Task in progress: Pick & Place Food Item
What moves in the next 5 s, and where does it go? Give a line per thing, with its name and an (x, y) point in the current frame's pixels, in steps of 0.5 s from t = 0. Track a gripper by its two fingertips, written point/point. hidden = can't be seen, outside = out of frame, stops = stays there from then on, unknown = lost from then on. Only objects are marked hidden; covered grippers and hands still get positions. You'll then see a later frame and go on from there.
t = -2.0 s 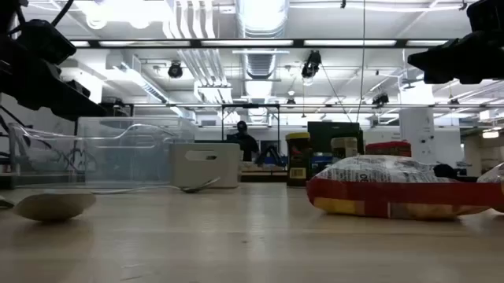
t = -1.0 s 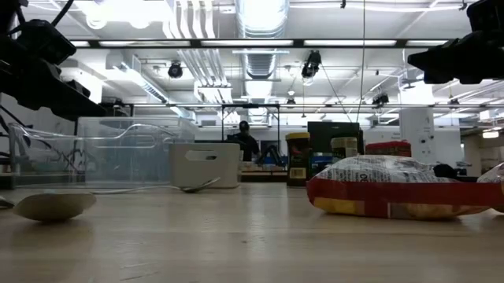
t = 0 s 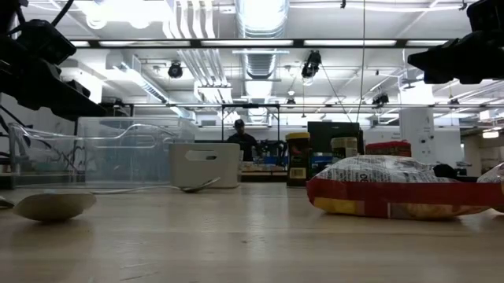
robot's right gripper: (407, 63)/(407, 63) (407, 63)/(407, 63) outside outside outside outside (322, 22)/(322, 22) (318, 70)/(318, 70) (318, 91)/(323, 95) (317, 126)/(339, 133) (322, 157)/(346, 159)

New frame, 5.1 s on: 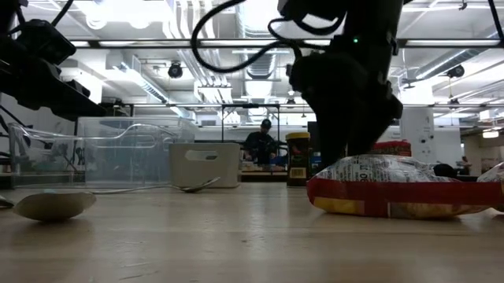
red, white and yellow snack bag: (400, 189) (402, 188) (405, 183) (388, 180) (374, 178) (351, 171) (311, 144) (265, 108) (221, 75) (191, 51) (191, 53)
robot's right gripper: (327, 168)/(352, 169) (339, 192)/(363, 189) (352, 194)/(362, 192) (353, 192)/(354, 192) (340, 179)/(341, 179) (322, 158)/(322, 158) (292, 126)/(293, 126) (253, 76)/(254, 75) (221, 49)/(222, 49) (191, 25)/(192, 25) (196, 30)/(197, 30)

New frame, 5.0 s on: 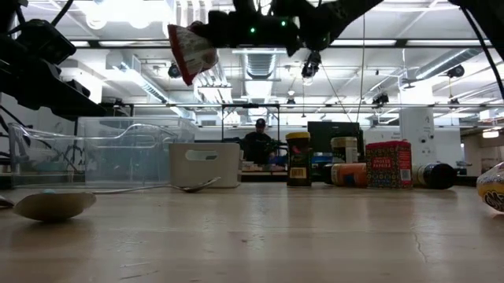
red, white and yellow snack bag: (191, 53) (187, 75) (209, 102) (214, 131) (215, 141) (215, 147) (215, 153) (213, 160) stops
robot's right gripper: (196, 30)/(197, 30) (191, 52)/(191, 52) (208, 81)/(208, 81) (214, 110)/(214, 110) (214, 129)/(215, 129) (213, 130)/(218, 129) (208, 127)/(217, 125) (207, 124)/(218, 123) (206, 103)/(217, 105) (217, 71)/(228, 77) (254, 62)/(268, 68)

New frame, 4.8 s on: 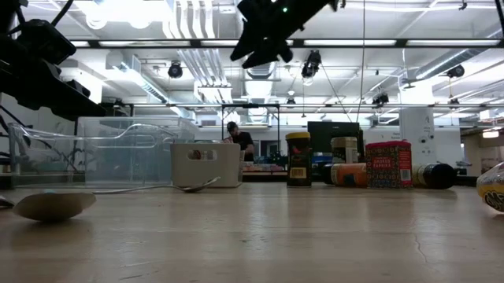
orange-red and white snack bag: hidden hidden hidden hidden hidden hidden hidden hidden hidden (501, 153) (486, 128)
robot's right gripper: (232, 60)/(244, 67) (286, 53)/(304, 60) (365, 54)/(393, 58) (452, 71)/(500, 70) (497, 121)/outside outside outside outside outside outside (478, 119)/(478, 119)

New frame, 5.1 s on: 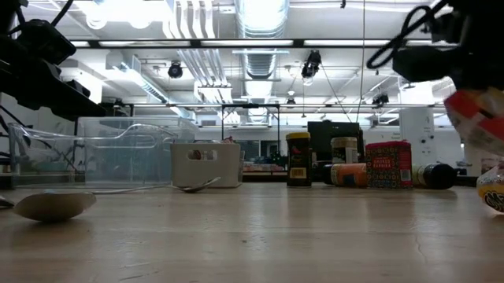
orange-red and white snack bag: (483, 122) (406, 76) (351, 78) (288, 80) (243, 82) (230, 80) (212, 94) (213, 112) (216, 127) (213, 136) (212, 139)
robot's right gripper: (467, 115)/(467, 115) (381, 64)/(381, 64) (329, 60)/(329, 60) (274, 67)/(274, 67) (228, 67)/(229, 67) (222, 60)/(222, 60) (203, 72)/(203, 72) (202, 84)/(202, 85) (204, 107)/(204, 108) (201, 121)/(201, 121) (202, 121)/(201, 123)

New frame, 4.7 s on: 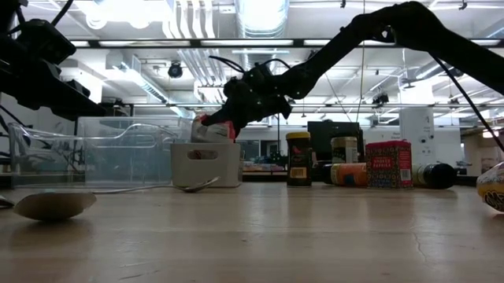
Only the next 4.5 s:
orange-red and white snack bag: (213, 138) (211, 140) (209, 142) (209, 142) (209, 142) (210, 145) (213, 153) stops
robot's right gripper: (201, 122)/(201, 122) (202, 120)/(201, 124) (207, 119)/(208, 124) (214, 103)/(216, 109) (201, 107)/(200, 113) (196, 125)/(197, 129) (205, 140)/(208, 142) (204, 126)/(207, 129) (212, 93)/(218, 97) (229, 71)/(237, 76)

